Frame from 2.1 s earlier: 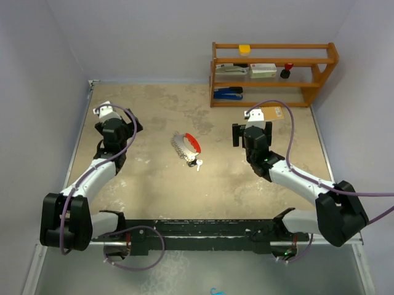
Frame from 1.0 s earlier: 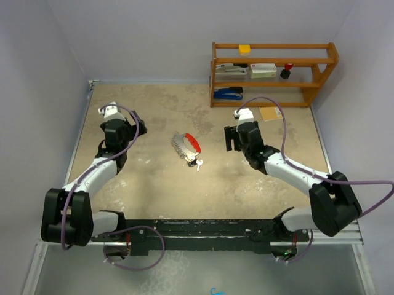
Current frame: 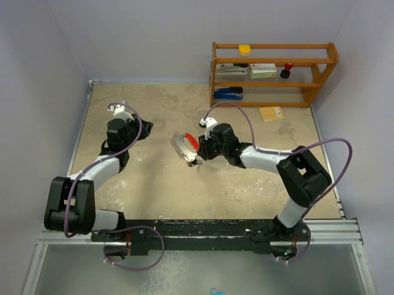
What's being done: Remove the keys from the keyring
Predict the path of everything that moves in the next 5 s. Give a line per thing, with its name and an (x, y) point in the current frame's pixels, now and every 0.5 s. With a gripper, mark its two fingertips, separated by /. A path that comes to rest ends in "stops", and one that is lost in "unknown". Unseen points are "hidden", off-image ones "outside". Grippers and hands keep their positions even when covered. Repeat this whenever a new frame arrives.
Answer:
metal key holder with red handle and keys: (187, 148) (187, 148) (187, 148) (186, 146) (185, 144) (197, 134) (201, 127) (197, 125) (194, 122) (191, 118) (198, 127)
robot's left gripper: (149, 124)/(151, 124) (150, 126)/(153, 125) (150, 127)/(153, 126) (150, 127)/(153, 126) (150, 125)/(152, 124) (150, 110)/(152, 109) (156, 82)/(158, 82) (186, 93)/(187, 94) (188, 103)/(189, 104) stops
robot's right gripper: (198, 153)/(202, 151) (196, 157)/(199, 155) (196, 159)/(199, 157) (196, 158)/(198, 157) (198, 153)/(198, 153) (194, 117)/(194, 117) (195, 101)/(195, 101) stops

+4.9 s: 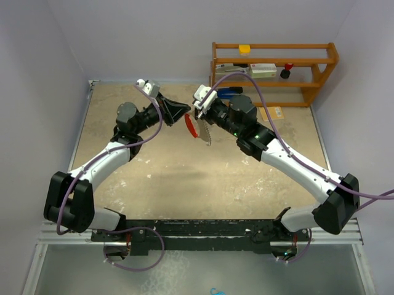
metal key holder with red handle and keys: (198, 127) (199, 126) (195, 123) (195, 125) (193, 123) (195, 131) (193, 136) (189, 138) (192, 141) stops
robot's left gripper: (188, 105)/(190, 107) (193, 111)/(195, 115) (191, 115)/(193, 119) (188, 114)/(191, 119) (182, 110)/(186, 116) (189, 111)/(192, 119) (191, 122)/(192, 131) (186, 115)/(187, 124) (185, 120)/(186, 131) (188, 123)/(187, 137) (192, 118)/(191, 133)
robot's right gripper: (195, 102)/(195, 101) (194, 102)/(195, 102) (194, 102)/(194, 102) (193, 103)/(193, 102) (193, 104)/(193, 104) (192, 110)/(192, 109) (191, 116)/(191, 116) (191, 120)/(191, 120) stops

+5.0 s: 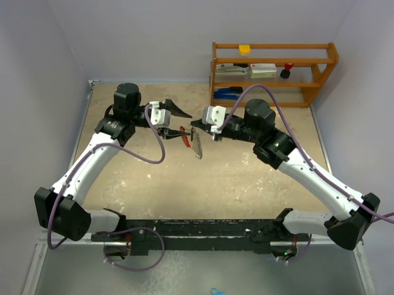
metal key holder with red handle and keys: (193, 141) (190, 136) (195, 127) (201, 129) (204, 130) stops
robot's left gripper: (192, 118)/(191, 133) (195, 122)/(193, 133) (198, 120)/(198, 121) (181, 98)/(182, 98) (185, 100)/(188, 103) (191, 105)/(195, 108) (189, 110)/(194, 112) stops
robot's right gripper: (191, 123)/(191, 122) (190, 122)/(190, 121) (190, 117)/(190, 116) (201, 111)/(202, 110) (206, 108)/(226, 93) (228, 108)/(240, 104) (223, 122)/(229, 120) (219, 115)/(224, 114) (219, 118)/(223, 117) (218, 119)/(221, 118) (218, 119)/(218, 119)

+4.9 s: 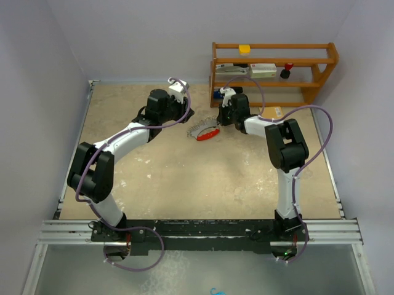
metal key holder with red handle and keys: (204, 128) (205, 128) (217, 117) (213, 121) (205, 122) (210, 120) (210, 121) (206, 119) (205, 118) (206, 120) (194, 115)
robot's left gripper: (189, 110)/(194, 112) (189, 110)/(194, 112) (192, 108)/(197, 111) (195, 107)/(200, 110) (199, 106)/(204, 110) (204, 107)/(209, 112) (205, 110)/(210, 112) (204, 110)/(207, 111) (203, 109)/(206, 110) (205, 110)/(206, 110) (197, 108)/(198, 109)
robot's right gripper: (218, 119)/(219, 119) (218, 115)/(218, 115) (214, 104)/(214, 104) (204, 106)/(204, 106) (206, 102)/(206, 102) stops

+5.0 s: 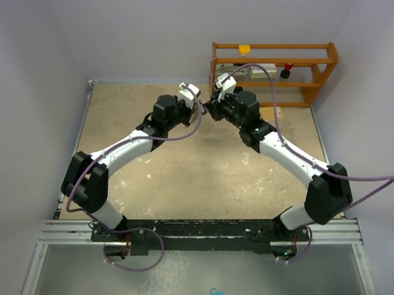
metal key holder with red handle and keys: (193, 115) hidden hidden hidden hidden hidden hidden hidden hidden hidden (206, 104)
robot's left gripper: (194, 108)/(195, 108) (179, 104)/(180, 104) (183, 104)/(184, 105) (185, 102)/(185, 103) (187, 104)/(187, 105) (188, 106)/(189, 107) (188, 106)/(189, 107) (188, 106)/(189, 107) (187, 105)/(187, 105) (190, 105)/(192, 107) (197, 97)/(200, 100)
robot's right gripper: (206, 103)/(208, 102) (203, 109)/(208, 105) (195, 113)/(201, 106) (194, 114)/(201, 107) (193, 111)/(199, 103) (191, 109)/(197, 101) (192, 109)/(197, 102) (195, 105)/(197, 102) (198, 105)/(199, 105) (207, 98)/(207, 97) (219, 92)/(219, 92)

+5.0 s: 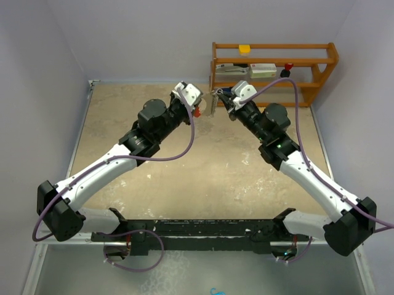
metal key holder with red handle and keys: (206, 104) (217, 109) (216, 113) (205, 111) (204, 120) (207, 122) (214, 127) (211, 125) (213, 127) stops
robot's left gripper: (197, 96)/(200, 98) (204, 93)/(209, 97) (196, 82)/(199, 84) (200, 83)/(204, 87) (195, 88)/(199, 92) (196, 95)/(201, 99) (205, 103)/(209, 107) (210, 106)/(212, 109) (212, 109)/(214, 111) (214, 109)/(216, 112) (216, 110)/(218, 113)
robot's right gripper: (219, 92)/(220, 91) (222, 91)/(223, 90) (221, 93)/(222, 92) (215, 99)/(215, 99) (210, 99)/(210, 98) (219, 106)/(219, 106) stops

